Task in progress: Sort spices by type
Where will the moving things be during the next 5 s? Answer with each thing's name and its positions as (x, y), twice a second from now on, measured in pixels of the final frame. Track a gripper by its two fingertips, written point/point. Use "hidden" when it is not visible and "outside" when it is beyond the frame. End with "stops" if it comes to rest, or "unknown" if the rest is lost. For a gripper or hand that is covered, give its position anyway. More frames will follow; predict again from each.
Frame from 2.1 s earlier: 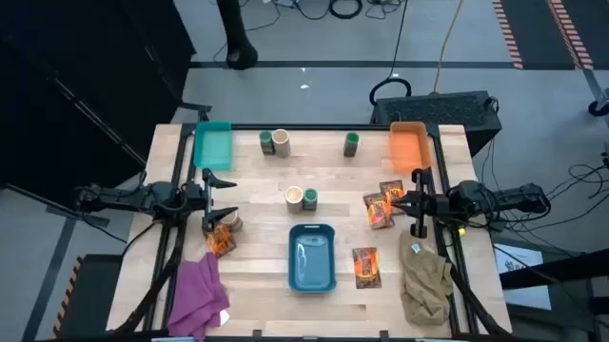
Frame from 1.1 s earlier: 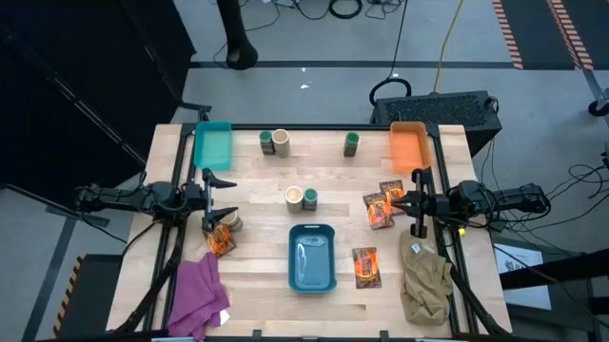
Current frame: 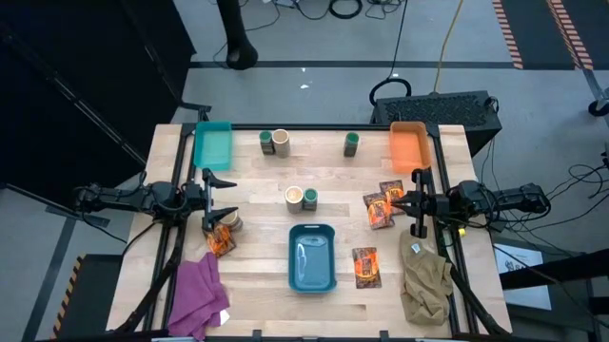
robot's left gripper: (237, 186)/(238, 209) (237, 186)/(238, 209) (237, 186)/(238, 209) (237, 186)/(238, 209) (237, 186)/(238, 209) (237, 186)/(238, 209) (231, 186)/(225, 208) (240, 179)/(236, 202) (264, 182)/(266, 203) stops
robot's right gripper: (391, 205)/(391, 205) (391, 205)/(391, 205) (391, 205)/(391, 205) (391, 205)/(391, 205) (391, 205)/(391, 205) (391, 205)/(391, 205) (393, 189)/(393, 189) (389, 165)/(389, 165) (380, 167)/(380, 167) (379, 179)/(379, 179) (375, 174)/(375, 174)

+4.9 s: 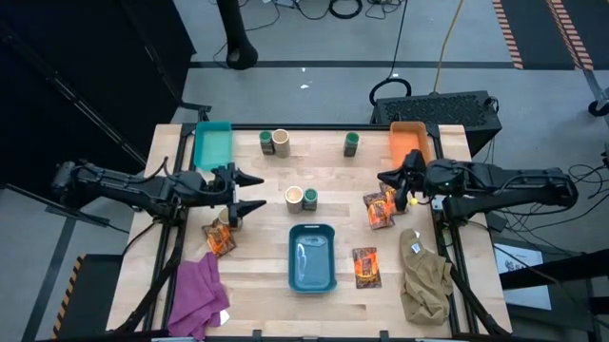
orange and brown spice packet: (379, 211) (379, 211) (379, 211) (379, 211) (379, 211) (379, 211) (379, 211) (378, 212) (376, 207) (375, 196) hidden
robot's left gripper: (265, 181)/(267, 202) (262, 173)/(267, 194) (260, 170)/(269, 185) (265, 156)/(273, 177) (257, 135)/(270, 153) (251, 128)/(265, 146) (248, 126)/(263, 144) stops
robot's right gripper: (377, 176)/(377, 176) (368, 176)/(368, 176) (372, 181)/(372, 181) (374, 202)/(374, 202) (380, 208)/(380, 208) (372, 213)/(381, 208) (370, 211)/(381, 205) (369, 212)/(376, 207) (373, 208)/(373, 208) (376, 169)/(377, 169) (409, 132)/(409, 132)

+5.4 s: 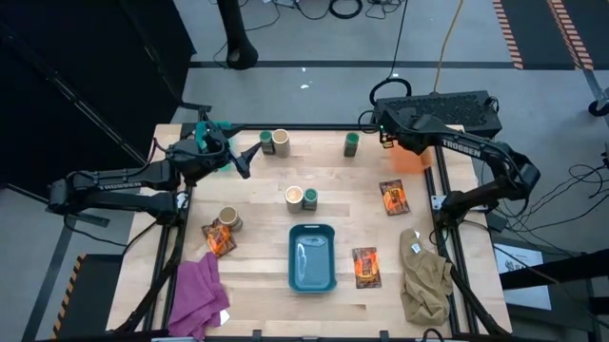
robot's left gripper: (248, 124)/(262, 142) (248, 124)/(262, 142) (251, 129)/(264, 147) (271, 165)/(273, 187) (284, 180)/(288, 201) (294, 183)/(297, 205) stops
robot's right gripper: (410, 132)/(416, 131) (386, 138)/(396, 136) (341, 179)/(349, 172) (339, 200)/(346, 187) (356, 186)/(365, 169) (360, 188)/(367, 171) stops

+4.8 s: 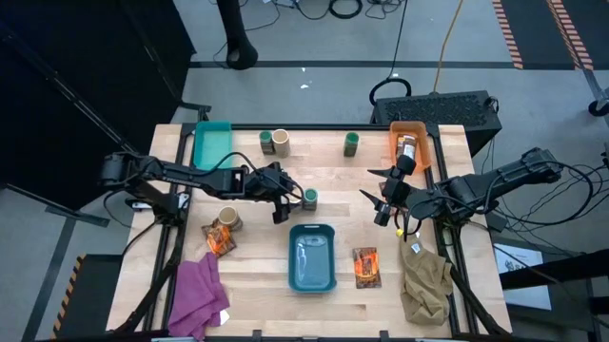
spice jar with beige lid: (294, 199) (294, 199) (294, 199) (289, 188) (297, 226) (305, 237) stops
robot's left gripper: (297, 184)/(301, 205) (297, 185)/(301, 205) (297, 187)/(301, 203) (291, 176)/(296, 193) (302, 214)/(301, 235) (311, 227)/(310, 247) stops

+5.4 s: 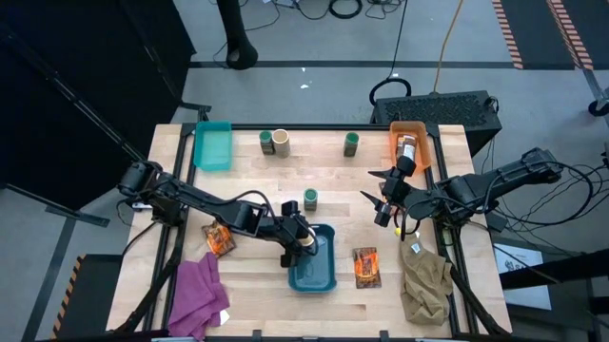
spice jar with green lid: (310, 199) (310, 199) (310, 199) (310, 199) (310, 199) (310, 199) (310, 199) (310, 199) (310, 198) (310, 196) (298, 179)
robot's left gripper: (311, 228)/(311, 248) (311, 227)/(312, 248) (311, 225)/(311, 247) (309, 203)/(310, 226) (315, 190)/(316, 211) (314, 184)/(316, 204) (311, 185)/(313, 205) (312, 185)/(314, 205) (314, 188)/(316, 206) (313, 191)/(315, 203) (307, 176)/(310, 189)

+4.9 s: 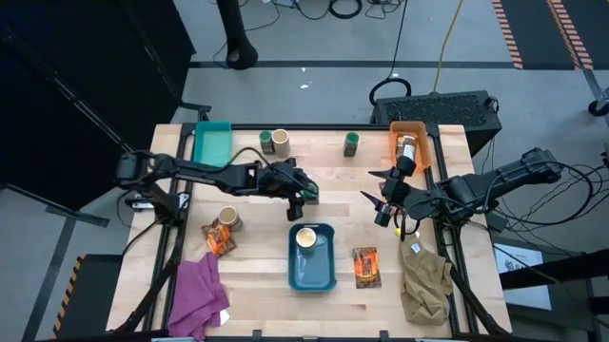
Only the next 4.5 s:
spice jar with green lid: (310, 194) (273, 150) hidden hidden hidden hidden hidden hidden hidden hidden
robot's left gripper: (313, 185)/(315, 197) (254, 128)/(265, 137) (225, 110)/(237, 114) (209, 114)/(222, 115) (204, 122)/(216, 122) (207, 126)/(219, 126) (209, 131)/(221, 131) (207, 135)/(219, 136) stops

